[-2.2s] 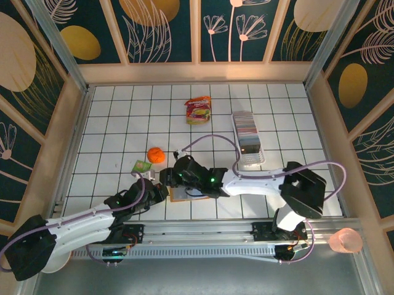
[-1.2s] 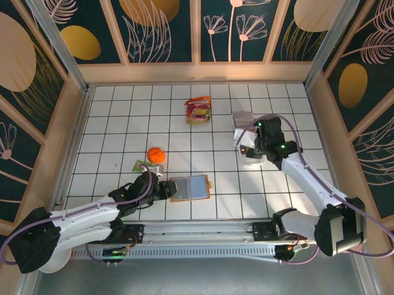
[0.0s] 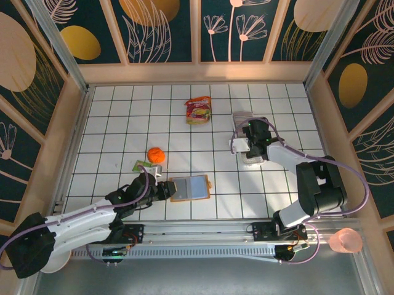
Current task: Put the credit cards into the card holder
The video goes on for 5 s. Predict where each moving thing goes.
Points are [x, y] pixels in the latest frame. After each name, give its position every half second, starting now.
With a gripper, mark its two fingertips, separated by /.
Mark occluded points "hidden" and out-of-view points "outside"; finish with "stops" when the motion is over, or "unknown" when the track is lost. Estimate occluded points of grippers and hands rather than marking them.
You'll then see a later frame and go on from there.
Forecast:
robot's right gripper: [249, 149]/[246, 133] [249, 148]/[247, 138] [249, 147]/[248, 141] [249, 144]/[248, 139] [250, 143]/[250, 140] [251, 143]/[251, 143] [247, 142]/[247, 142] [233, 141]/[233, 141] [252, 137]/[252, 137] [249, 141]/[249, 141] [253, 148]/[253, 148]

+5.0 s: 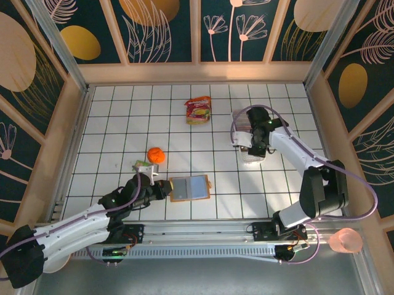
robot's right gripper: [253, 148]/[253, 148] [251, 147]/[251, 147] [253, 151]/[253, 143] [252, 147]/[251, 135] [251, 144]/[251, 135] [251, 141]/[251, 130] [253, 131]/[253, 117] [250, 137]/[250, 124] [250, 138]/[250, 127] [250, 139]/[249, 128] [249, 140]/[248, 133]

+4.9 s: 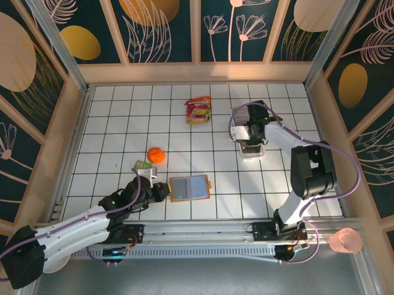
black credit card: [251, 148] [251, 149] [248, 149] [241, 149] [234, 149] [205, 171] [192, 183] [192, 184] [193, 184] [192, 185] [190, 187]
robot's right gripper: [249, 140]/[248, 131] [249, 138]/[248, 134] [250, 137]/[250, 137] [250, 144]/[250, 144] [238, 134]/[238, 134] [198, 178]/[198, 178] [195, 185]/[195, 185] [196, 186]/[196, 186] [197, 185]/[198, 185] [196, 186]/[196, 186] [195, 189]/[195, 189]

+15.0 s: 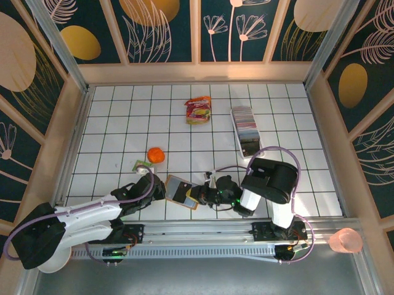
orange card holder with clear sleeves: [182, 192] [191, 194] [190, 195] [190, 195] [191, 195] [192, 194] [192, 194] [191, 195] [190, 195] stops
black credit card: [182, 192] [191, 183] [204, 182] [202, 184] [198, 187] [196, 190] [194, 191] [191, 192] [187, 194] [182, 195] [180, 194]
robot's left gripper: [162, 187]/[163, 187] [170, 197]/[171, 197] [162, 190]/[171, 189] [171, 191]/[180, 191] [172, 193]/[178, 193] [174, 192]/[178, 192] [174, 192]/[178, 192] [173, 193]/[178, 193] [172, 193]/[178, 193] [171, 193]/[177, 193] [167, 191]/[175, 190]
robot's right gripper: [188, 194]/[188, 194] [195, 184]/[195, 184] [209, 183]/[209, 183] [208, 185]/[208, 185] [203, 191]/[203, 191] [202, 191]/[202, 191] [200, 191]/[200, 191] [198, 195]/[198, 195] [194, 196]/[194, 196] [189, 195]/[189, 195] [184, 193]/[189, 194]

